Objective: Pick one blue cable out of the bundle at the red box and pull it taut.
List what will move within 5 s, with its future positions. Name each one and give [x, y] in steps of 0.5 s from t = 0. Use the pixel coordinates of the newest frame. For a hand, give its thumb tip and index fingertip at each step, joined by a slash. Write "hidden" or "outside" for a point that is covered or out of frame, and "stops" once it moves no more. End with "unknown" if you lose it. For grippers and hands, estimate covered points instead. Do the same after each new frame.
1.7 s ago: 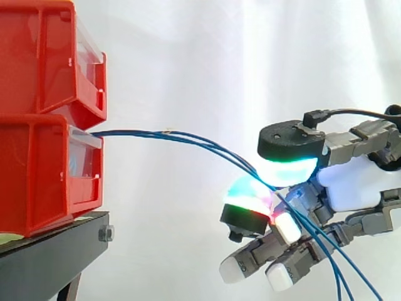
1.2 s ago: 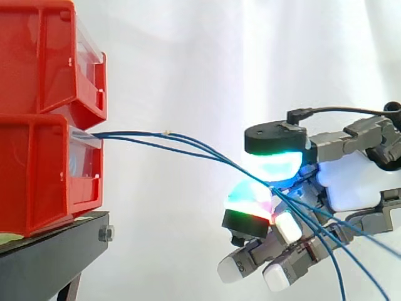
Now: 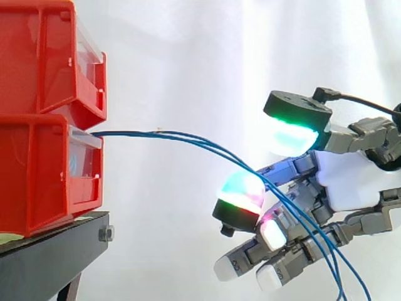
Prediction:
blue cable with yellowish tag: [239, 159] [241, 158] [241, 158] [241, 157] [241, 158] [242, 158] [242, 158] [236, 157] [230, 158] stops
blue cable: [238, 163] [239, 162] [239, 162] [238, 161] [236, 163] [236, 163] [237, 163] [221, 170] [170, 198] stops
robot hand with glowing fingertips: [274, 142]/[246, 179] [268, 169]/[248, 178] [267, 169]/[247, 178] [266, 169]/[246, 178] [275, 173]/[245, 177] [267, 144]/[245, 177] [265, 165]/[244, 176] [269, 160]/[243, 178] [254, 166]/[240, 182] [258, 171]/[240, 181] [259, 173]/[240, 181]

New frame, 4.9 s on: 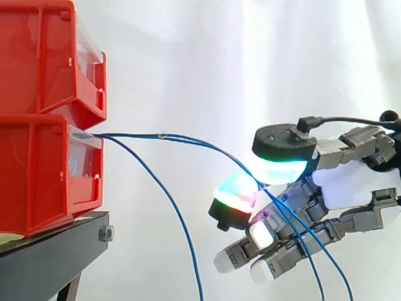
blue cable: [241, 166] [238, 166] [236, 167] [233, 167] [232, 173] [232, 183] [230, 181] [229, 178] [230, 176] [233, 174] [237, 173]
blue cable with yellowish tag: [230, 157] [231, 159] [230, 161] [230, 163] [228, 168] [208, 177] [186, 187] [174, 193] stops
robot hand with glowing fingertips: [262, 174]/[240, 181] [249, 167]/[239, 182] [251, 170]/[239, 183] [254, 174]/[239, 184] [256, 181]/[241, 191] [261, 195]/[247, 205] [264, 198]/[248, 207] [267, 198]/[248, 207] [271, 180]/[249, 206] [274, 181]/[252, 203] [269, 189]/[254, 200]

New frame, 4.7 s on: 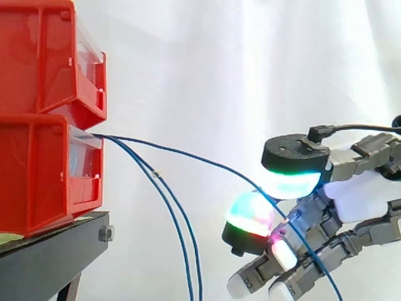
blue cable: [236, 172] [238, 175] [240, 179] [240, 177] [238, 172] [242, 179] [245, 185] [246, 186] [246, 184] [248, 184] [251, 184]
robot hand with glowing fingertips: [274, 189]/[254, 201] [270, 191]/[255, 200] [273, 195]/[258, 201] [272, 189]/[259, 202] [267, 175]/[259, 201] [269, 187]/[259, 201] [273, 193]/[260, 200] [274, 194]/[261, 200] [275, 194]/[261, 200] [281, 195]/[267, 200] [287, 196]/[273, 201]

